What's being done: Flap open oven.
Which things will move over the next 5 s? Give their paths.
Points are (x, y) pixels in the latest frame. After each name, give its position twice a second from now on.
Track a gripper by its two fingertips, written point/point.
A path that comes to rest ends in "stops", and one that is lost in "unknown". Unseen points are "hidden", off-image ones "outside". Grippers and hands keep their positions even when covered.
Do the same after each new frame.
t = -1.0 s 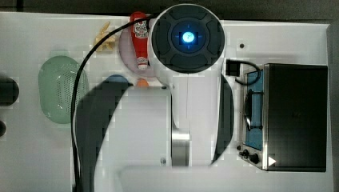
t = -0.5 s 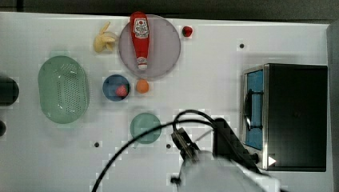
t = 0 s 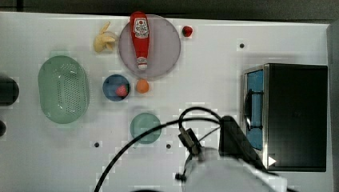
blue oven door with black handle: (254, 110) (254, 110) (254, 110) (254, 110) (254, 110) (254, 110) (254, 110) (244, 109) (231, 108) (225, 108) (225, 108)
gripper: (203, 161)/(194, 146) (215, 136)/(207, 126) (255, 123)/(246, 119) (273, 113)/(263, 111) (262, 115)/(253, 114) (262, 115)/(253, 114) (259, 113)/(251, 113) (240, 108)/(232, 108) (214, 110)/(207, 111) (204, 114)/(198, 114) (196, 102)/(189, 98)

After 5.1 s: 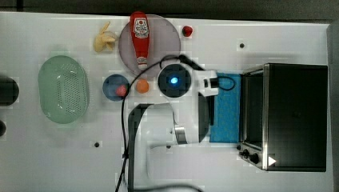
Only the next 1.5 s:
gripper: (195, 94)/(189, 89) (198, 100)/(191, 90) (206, 106)/(197, 95) (203, 110)/(195, 99)

